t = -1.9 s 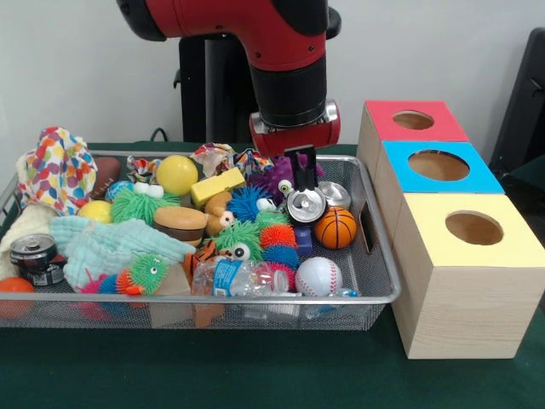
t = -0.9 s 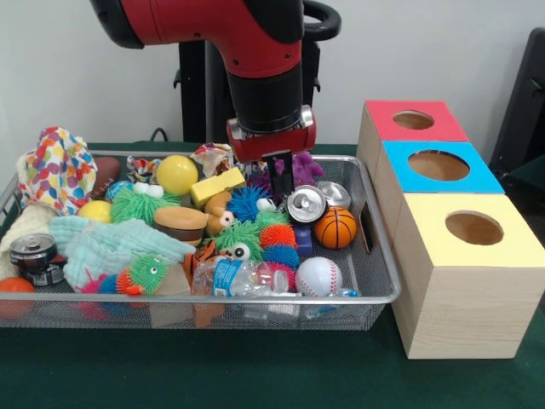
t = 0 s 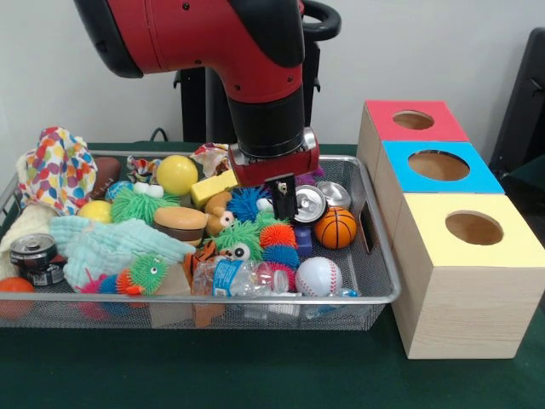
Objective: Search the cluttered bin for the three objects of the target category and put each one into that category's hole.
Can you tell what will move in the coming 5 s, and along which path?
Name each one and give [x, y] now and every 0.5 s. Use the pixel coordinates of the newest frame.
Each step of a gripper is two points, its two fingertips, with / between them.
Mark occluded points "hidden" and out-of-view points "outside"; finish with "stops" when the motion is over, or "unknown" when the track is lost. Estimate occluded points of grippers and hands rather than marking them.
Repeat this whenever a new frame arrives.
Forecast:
gripper: [285, 216]/[285, 216] [285, 229]/[285, 229] [285, 234]/[285, 234] [271, 233]/[271, 233] [232, 232]/[232, 232] [207, 231]/[207, 231] [204, 219]/[204, 219] [216, 202]/[216, 202] [222, 193]/[222, 193] [226, 192]/[219, 193] [236, 189]/[208, 196]

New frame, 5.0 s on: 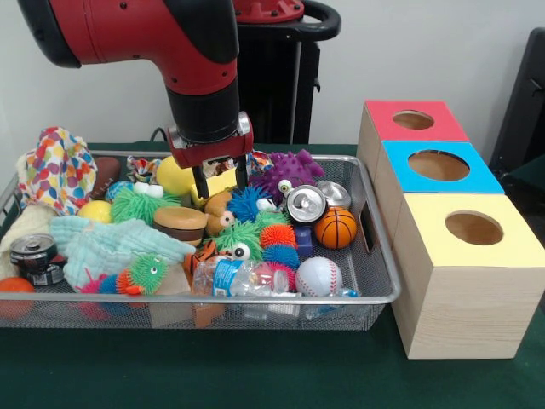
yellow block: [218, 187] [218, 187] [218, 187] [216, 186] [215, 185] [216, 184] [222, 185] [228, 187] stops
yellow ball: [177, 175] [177, 175] [177, 175] [177, 176] [177, 176] [176, 177] [180, 182] [186, 185] stops
gripper: [236, 189]/[208, 196] [236, 189]/[208, 196] [231, 190]/[203, 198] [216, 197]/[189, 205] [214, 203]/[186, 210] [218, 200]/[191, 208] [235, 191]/[208, 200] [250, 188]/[223, 198] [259, 187]/[233, 198] [262, 188]/[237, 199] [269, 187]/[242, 198]

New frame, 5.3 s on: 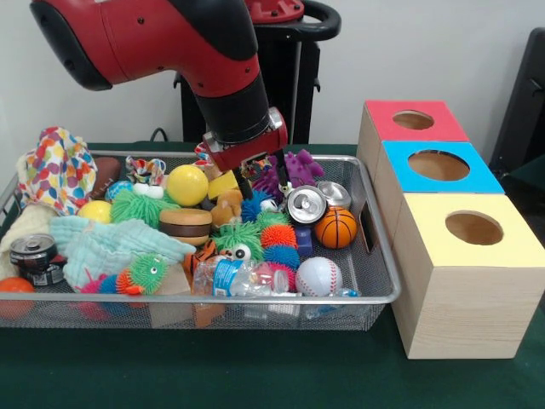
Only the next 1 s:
gripper: [279, 185]/[253, 197] [276, 188]/[249, 199] [266, 191]/[239, 202]

